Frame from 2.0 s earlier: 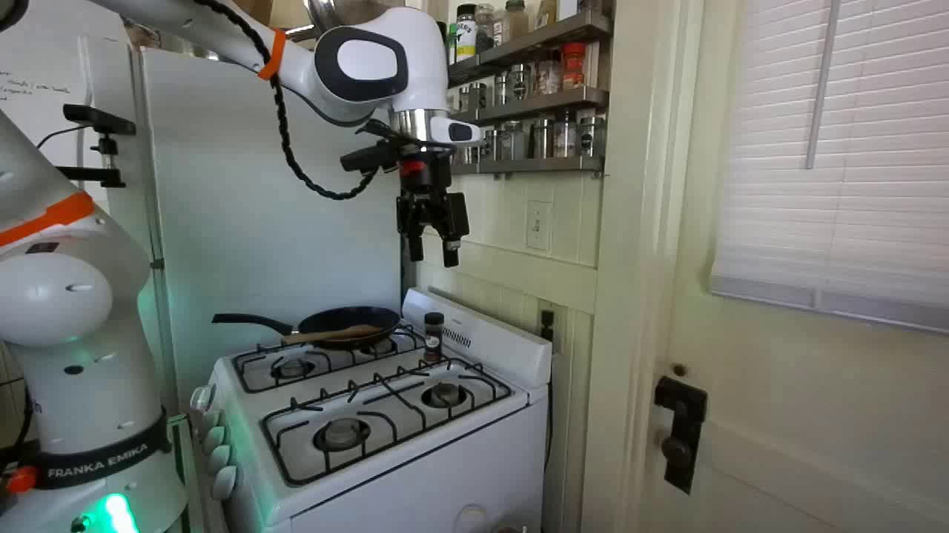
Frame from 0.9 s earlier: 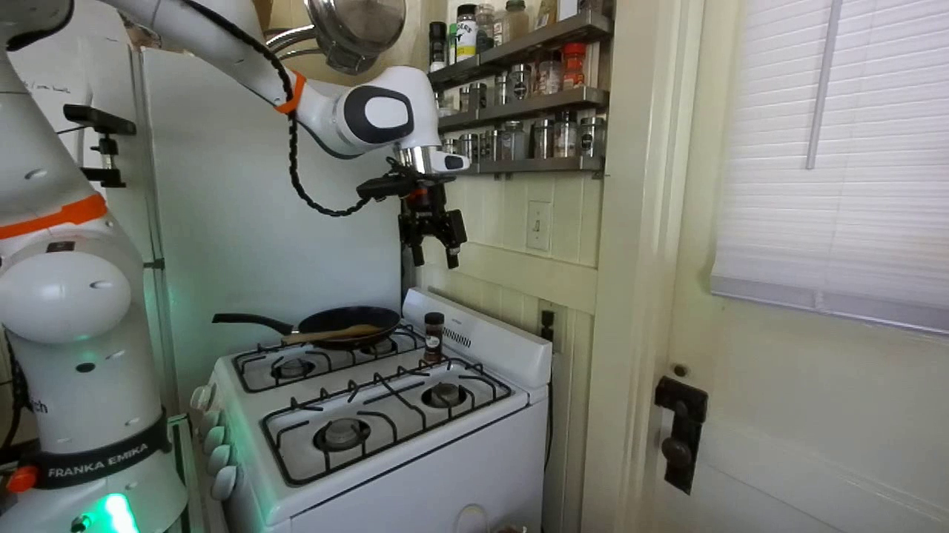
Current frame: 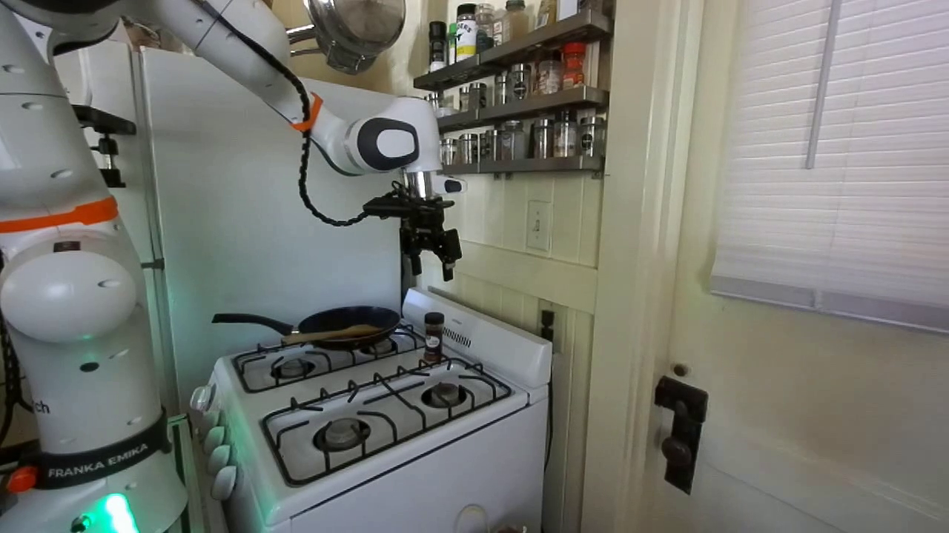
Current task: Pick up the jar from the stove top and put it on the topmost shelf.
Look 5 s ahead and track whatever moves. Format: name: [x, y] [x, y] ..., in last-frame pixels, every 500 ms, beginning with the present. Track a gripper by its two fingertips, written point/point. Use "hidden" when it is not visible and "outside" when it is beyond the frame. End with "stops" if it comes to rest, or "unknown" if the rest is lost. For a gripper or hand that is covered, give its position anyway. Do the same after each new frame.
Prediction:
gripper: [448, 280]/[419, 275] [456, 283]/[427, 278] [433, 297]/[407, 286] [431, 306]/[405, 295] [431, 310]/[407, 299] [427, 326]/[404, 315] [433, 329]/[410, 321] [446, 317]/[422, 311] [437, 324]/[415, 316] [434, 332]/[413, 322] [436, 344]/[415, 336]

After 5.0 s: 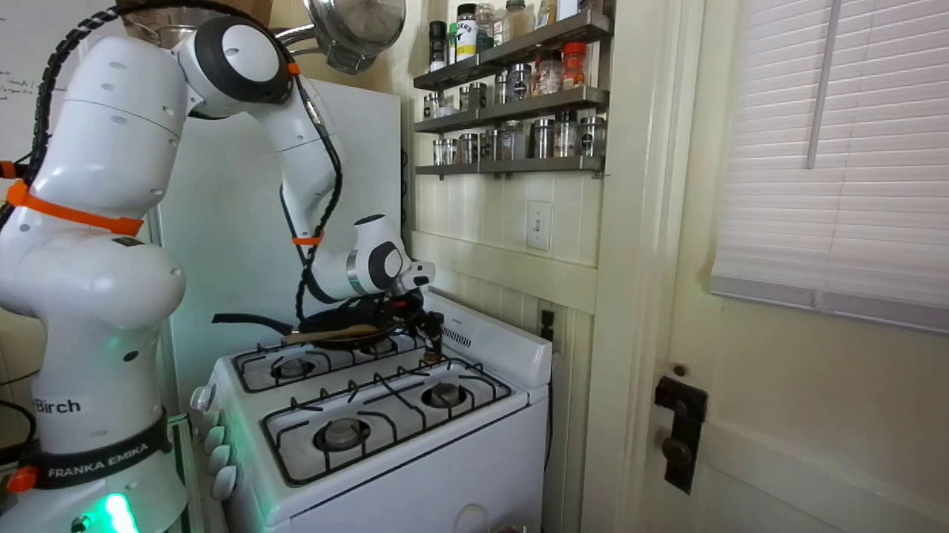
spice jar with black lid: [433, 338] [433, 338] [433, 338] [433, 338] [433, 338] [433, 337] [434, 334] [435, 330] [421, 312] [398, 291] [388, 290]
gripper: [436, 344]/[415, 336] [445, 346]/[423, 341] [440, 349]/[417, 344] [440, 351]/[422, 347] [440, 351]/[422, 347] [440, 351]/[424, 348] [441, 351]/[425, 348] [442, 350]/[432, 349] [437, 326]/[427, 323] [385, 307]/[375, 302] [360, 316]/[352, 310]

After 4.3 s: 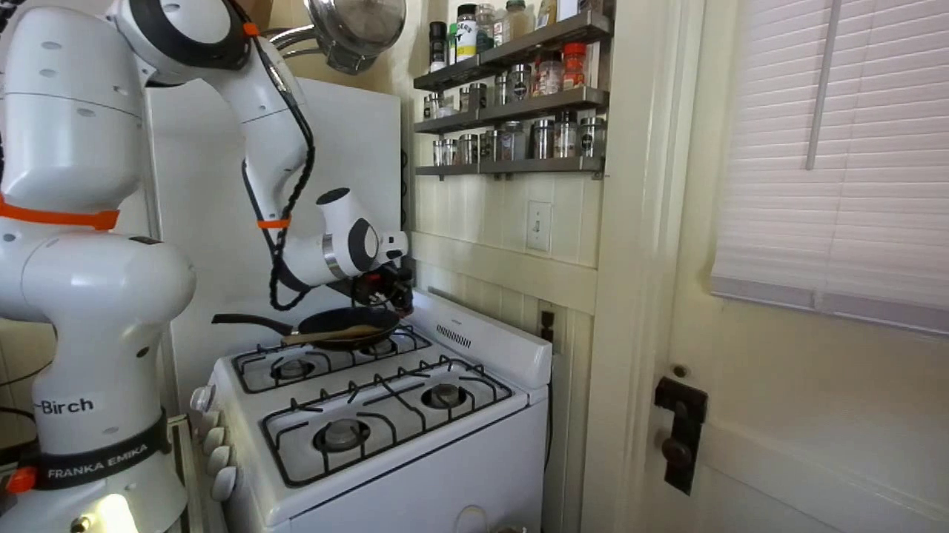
spice jar with black lid: [402, 292] [392, 290] [382, 289] [372, 283] [370, 225] [368, 166] [388, 114] [426, 56] [445, 32] [472, 13] [496, 3]
gripper: [407, 308]/[396, 304] [359, 314]/[349, 308] [374, 309]/[367, 304] [375, 305]/[368, 301] [377, 251]/[373, 251] [372, 175]/[373, 178] [377, 162]/[378, 166] [437, 73]/[437, 78] [456, 57]/[455, 62] [482, 32]/[479, 38] outside/[504, 4]

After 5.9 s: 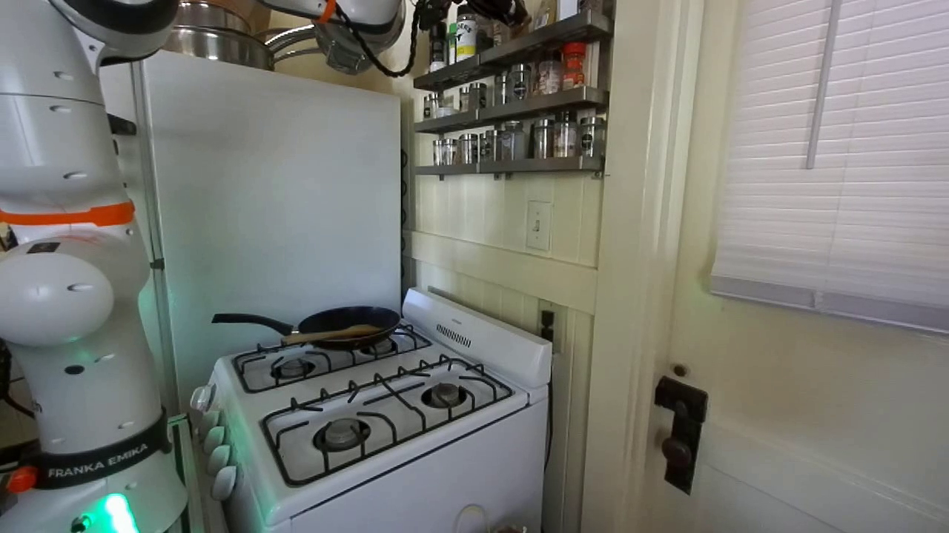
gripper: [522, 19]/[514, 23] [524, 20]/[517, 24] [524, 23]/[517, 27] [526, 26]/[519, 30] [528, 34]/[520, 37] [528, 21]/[513, 31] [507, 22]/[494, 33] [500, 21]/[487, 34] [497, 8]/[491, 15] outside outside

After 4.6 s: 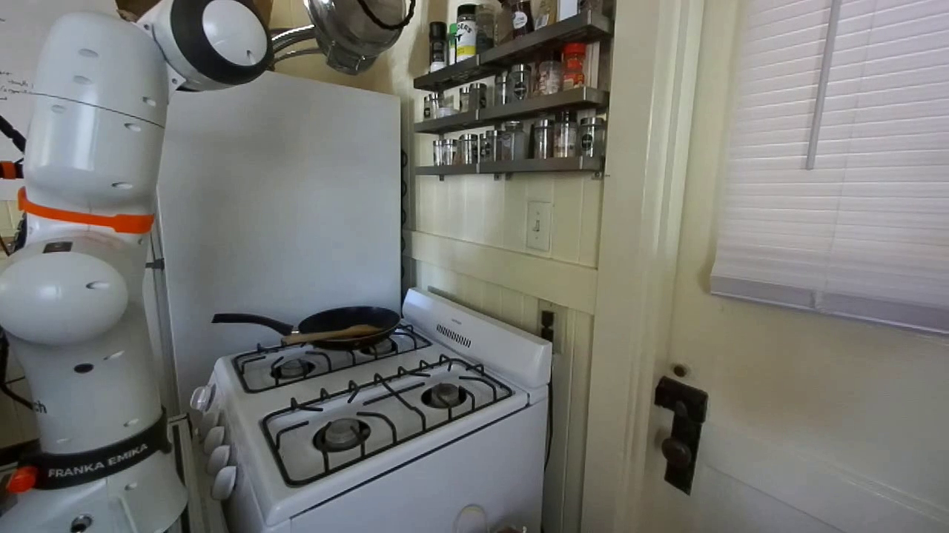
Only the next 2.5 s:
gripper: outside outside [503, 1]/[502, 1] [478, 0]/[473, 5] [443, 24]/[434, 29] [403, 64]/[403, 69]

